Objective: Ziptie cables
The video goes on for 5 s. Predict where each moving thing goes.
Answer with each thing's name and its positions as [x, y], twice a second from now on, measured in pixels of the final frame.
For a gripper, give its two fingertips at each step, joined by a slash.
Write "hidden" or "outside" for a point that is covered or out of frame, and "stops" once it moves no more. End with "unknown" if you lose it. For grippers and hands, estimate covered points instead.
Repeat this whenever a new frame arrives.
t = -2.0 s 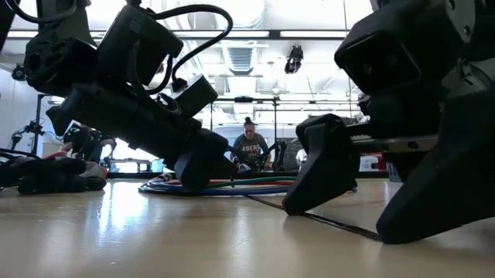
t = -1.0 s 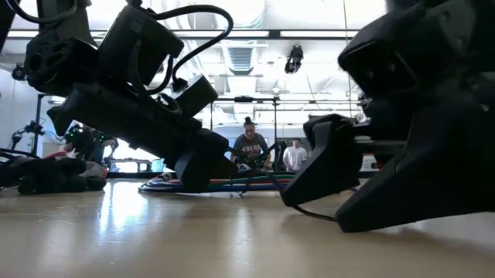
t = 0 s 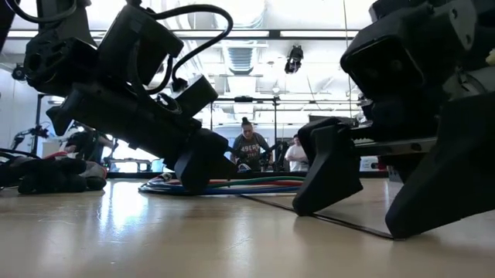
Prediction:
black zip tie: [268, 203] [268, 203] [268, 203] [263, 202] [251, 197] [247, 194] stops
left gripper: [235, 171]/[234, 169] [235, 171]/[234, 169] [238, 166]/[237, 164] [258, 154]/[256, 152] [243, 140]/[242, 137] [250, 129]/[249, 127] [249, 132]/[247, 130] [244, 138]/[242, 136] [240, 141]/[239, 139] stops
right gripper: [393, 232]/[299, 210] [395, 236]/[309, 208] [394, 236]/[308, 211] [392, 235]/[313, 212] [364, 230]/[288, 203] [343, 161]/[282, 150] [308, 174]/[263, 164] [271, 212]/[239, 198] [254, 222]/[230, 203] [269, 226]/[235, 199] [293, 229]/[245, 196]

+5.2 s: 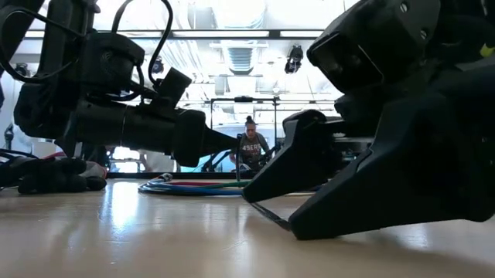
black zip tie: [244, 197] [244, 197] [242, 196] [242, 196] [241, 196] [237, 195] [235, 195] [234, 195] [234, 195] [234, 195] [230, 195]
right gripper: [295, 232]/[247, 197] [287, 232]/[246, 205] [269, 224]/[244, 205] [257, 219]/[241, 204] [251, 213]/[237, 203] [240, 201]/[234, 199] [245, 205]/[234, 199] [249, 211]/[231, 192] [248, 212]/[230, 192] [243, 209]/[230, 196] [236, 205]/[230, 196]

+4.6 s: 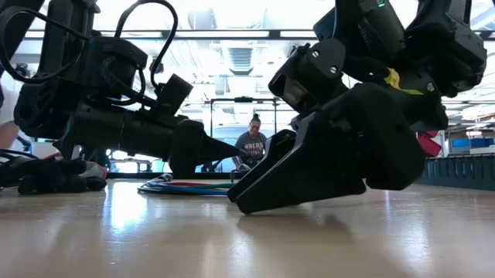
left gripper: [241, 153]/[240, 151] [241, 153]/[240, 151] [239, 152]/[237, 150] [240, 143]/[239, 141] [242, 132]/[241, 130] [233, 85]/[231, 83] [230, 80]/[228, 77] [248, 138]/[249, 129] [266, 184]/[267, 170] [271, 186]/[272, 172] [273, 184]/[272, 174]
right gripper: [241, 208]/[230, 196] [234, 205]/[230, 195] [234, 205]/[229, 194] [259, 201]/[239, 183] [284, 169]/[253, 155] [292, 157]/[259, 148] [290, 151]/[261, 147] [289, 148]/[263, 149] [283, 147]/[264, 150] [266, 143]/[259, 143] [260, 132]/[257, 130]

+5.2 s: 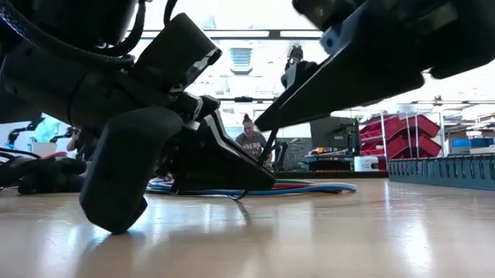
left gripper: [273, 182]/[271, 175] [272, 168]/[271, 164] [272, 158]/[270, 154] [272, 148]/[270, 144] [266, 143]/[264, 139] [227, 143]/[225, 139] [182, 149]/[181, 145] [194, 168]/[203, 162] [205, 178]/[219, 170] [216, 172]/[225, 166] [226, 166]/[231, 162]
right gripper: [261, 126]/[258, 124] [276, 129]/[274, 126] [265, 127]/[263, 123] [254, 124]/[252, 120] [248, 122]/[246, 118] [250, 125]/[247, 121] [255, 131]/[252, 128] [257, 136]/[254, 132] [257, 137]/[255, 134] [256, 134]/[254, 130] [255, 130]/[253, 126]

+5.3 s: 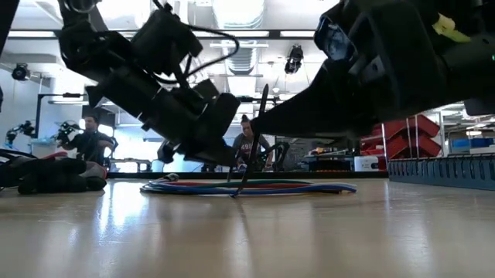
black zip tie: [236, 193] [239, 193] [244, 195] [246, 196] [246, 196] [242, 190] [240, 182] [241, 178] [240, 176] [238, 170] [237, 165]
left gripper: [232, 163]/[234, 159] [236, 123]/[237, 119] [246, 116]/[245, 112] [250, 122]/[249, 118] [245, 125]/[244, 121] [242, 123]/[242, 119] [237, 125]/[236, 121] [232, 130]/[232, 126] [230, 133]/[229, 129] [228, 136]/[227, 132] [230, 138]/[230, 134]
right gripper: [254, 127]/[252, 124] [251, 124]/[248, 120] [251, 128]/[249, 124] [251, 132]/[248, 128] [249, 132]/[247, 128] [243, 126]/[240, 122] [236, 121]/[234, 117] [233, 120]/[232, 120] [230, 118]/[231, 124] [237, 115]/[234, 134] [256, 76]/[258, 88]

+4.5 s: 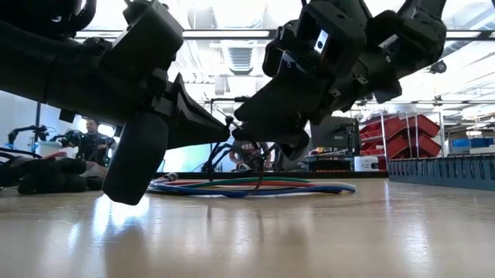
left gripper: [228, 136]/[227, 132] [230, 138]/[230, 134] [230, 138]/[230, 134] [230, 138]/[230, 134] [230, 138]/[230, 134] [226, 132]/[225, 127] [219, 110]/[219, 105] [222, 99]/[224, 95] [231, 120]/[233, 114] [235, 127]/[237, 122] [229, 125]/[231, 122]
right gripper: [237, 115]/[234, 134] [256, 76]/[258, 88] [220, 104]/[238, 113] [225, 117]/[238, 122] [228, 126]/[237, 129] [229, 129]/[234, 131] stops

